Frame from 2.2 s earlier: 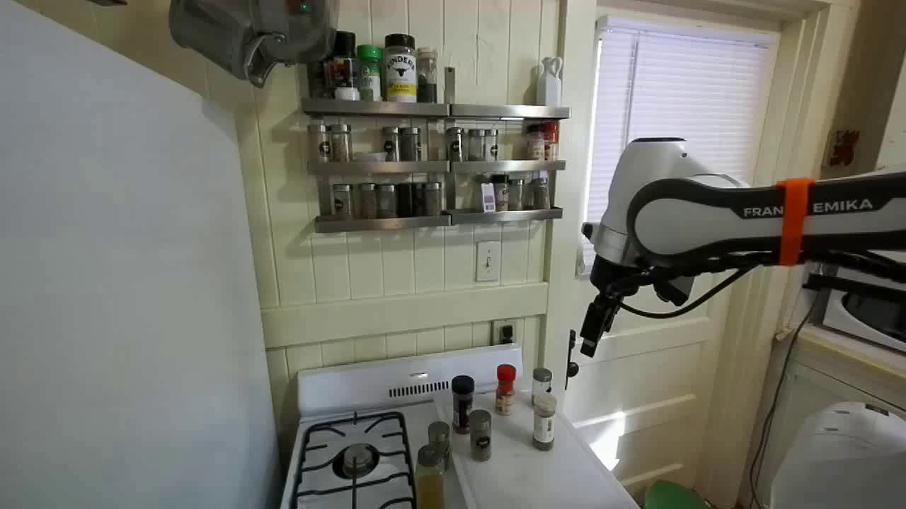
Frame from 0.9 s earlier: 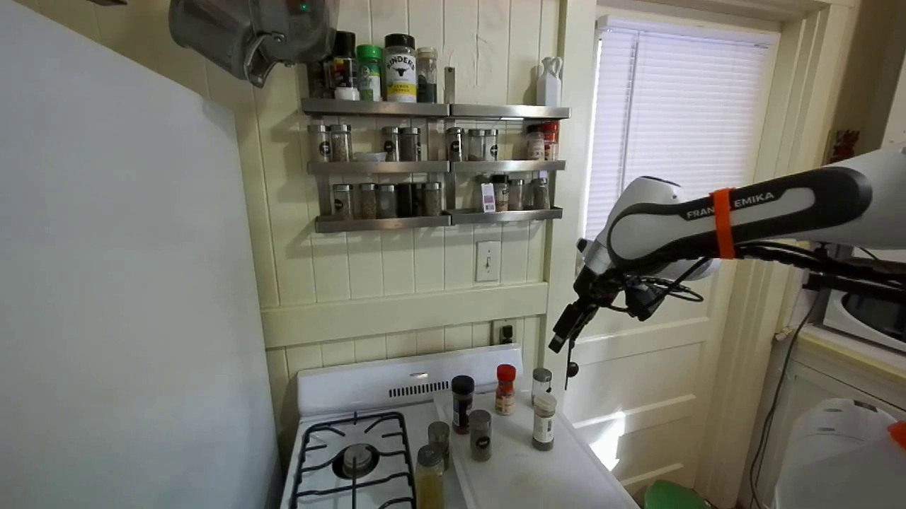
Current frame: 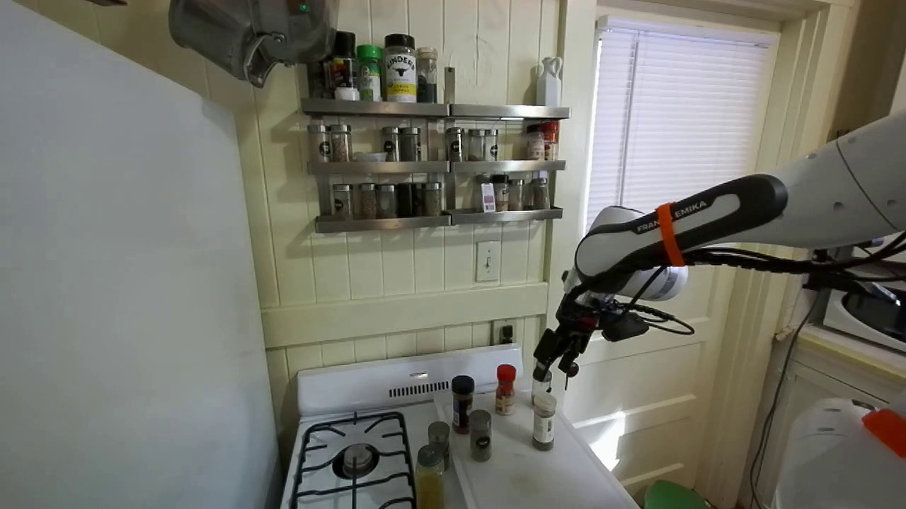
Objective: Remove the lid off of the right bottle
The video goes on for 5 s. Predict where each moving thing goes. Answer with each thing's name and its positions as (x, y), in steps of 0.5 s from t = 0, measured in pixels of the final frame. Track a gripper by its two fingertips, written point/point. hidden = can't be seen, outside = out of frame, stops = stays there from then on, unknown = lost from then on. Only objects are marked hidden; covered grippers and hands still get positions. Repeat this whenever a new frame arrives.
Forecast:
gripper: (562, 371)/(539, 380) (558, 376)/(534, 386) (559, 386)/(535, 397) (555, 394)/(537, 403) stops

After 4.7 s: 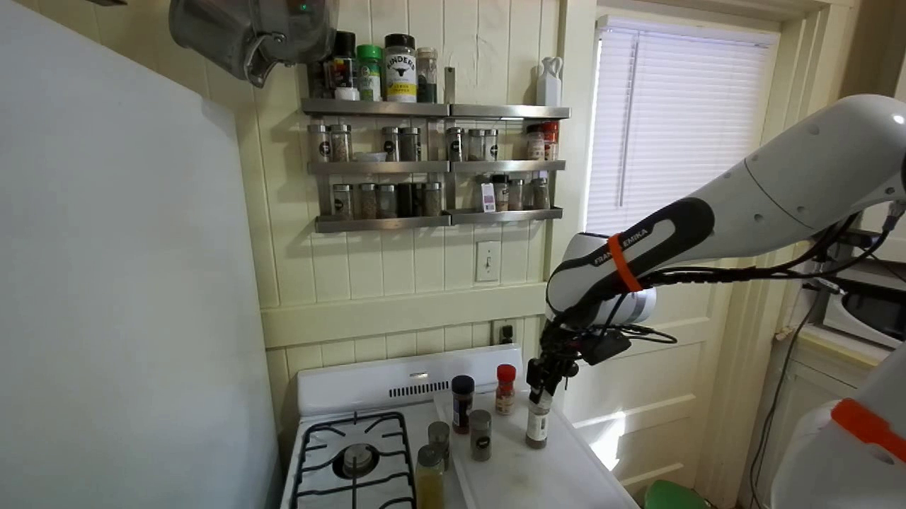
white-labelled spice bottle: (537, 421) (534, 423) (527, 430) (527, 431) (526, 436) stops
white bottle lid: (541, 399) (539, 399) (541, 399) (542, 400) (548, 422) (554, 445) (549, 456) (544, 466) (536, 476) stops
gripper: (548, 395)/(535, 401) (546, 395)/(534, 402) (542, 397)/(536, 400) (543, 397)/(538, 401) (551, 417)/(545, 420) (556, 445)/(552, 449) (560, 459)/(557, 465) (549, 461)/(548, 469) (543, 458)/(541, 476) (538, 438)/(533, 469) (544, 440)/(536, 469)

